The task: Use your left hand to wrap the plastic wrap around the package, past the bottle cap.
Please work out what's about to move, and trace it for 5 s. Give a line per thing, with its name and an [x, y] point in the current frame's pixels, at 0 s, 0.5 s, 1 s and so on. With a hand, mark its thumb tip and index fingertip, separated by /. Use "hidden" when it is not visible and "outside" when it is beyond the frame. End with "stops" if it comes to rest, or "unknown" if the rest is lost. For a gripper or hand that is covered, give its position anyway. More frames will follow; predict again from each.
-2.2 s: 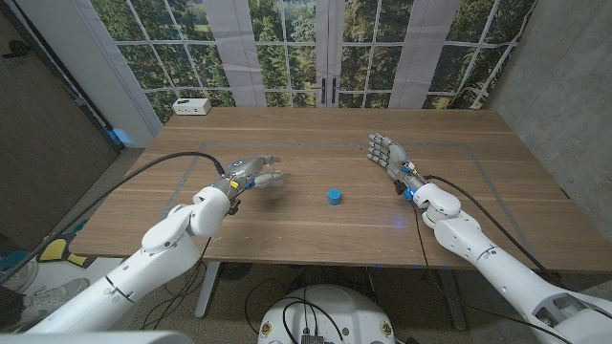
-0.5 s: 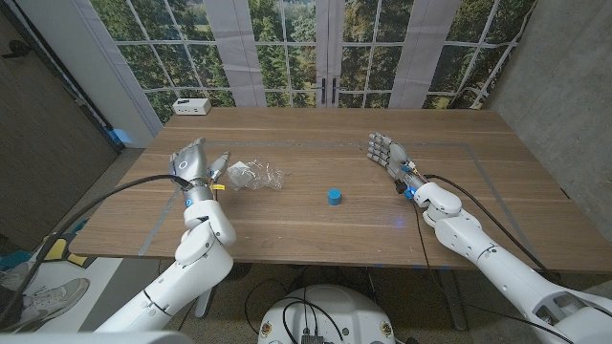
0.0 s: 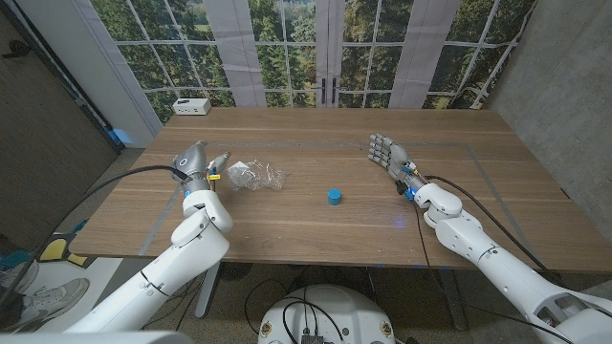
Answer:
clear plastic wrap with white label: [255, 176] [255, 176] [257, 176] [258, 176] [260, 177] [259, 174] [256, 169] [240, 152] [243, 145] [249, 146] [255, 149]
left robot hand: [229, 154]/[206, 143] [237, 159]/[214, 149] [240, 163]/[222, 151] [239, 164]/[229, 156] [243, 165]/[234, 161] [241, 163]/[233, 160] [238, 159]/[229, 156] [230, 151]/[221, 144] [238, 142]/[229, 134] [248, 137]/[242, 128] [258, 133]/[256, 122]
right robot hand: [379, 135]/[371, 136] [381, 135]/[373, 137] [381, 134]/[374, 136] [382, 134]/[374, 136] [382, 134]/[374, 136] [382, 134]/[375, 136] [382, 133]/[375, 136] [383, 133]/[375, 135] [387, 133]/[379, 136] [392, 133]/[383, 137] [396, 133]/[386, 137]

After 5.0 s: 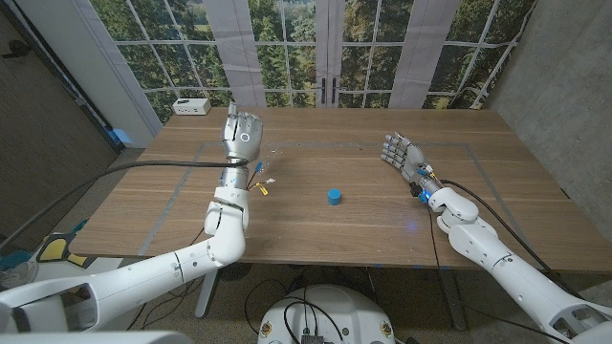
clear plastic wrap with white label: [255, 149] [259, 153] [269, 161] [275, 169] stops
left robot hand: [258, 133]/[256, 122] [272, 142]/[273, 133] [283, 157]/[285, 149] [287, 165]/[289, 157] [280, 166]/[280, 158] [272, 167]/[270, 159] [269, 165]/[265, 159] [279, 165]/[264, 153] [286, 156]/[267, 140] [293, 146]/[280, 128] [304, 156]/[292, 134]

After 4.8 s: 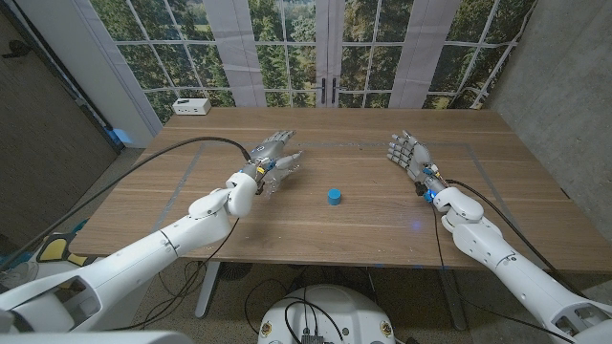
left robot hand: [302, 152]/[294, 133] [306, 162]/[290, 137] [295, 169]/[285, 155] [290, 169]/[284, 155] [293, 170]/[286, 148] [299, 173]/[288, 147] [302, 172]/[287, 150] [304, 173]/[287, 151] [305, 168]/[288, 146] [304, 152]/[286, 132] [292, 134]/[276, 119]

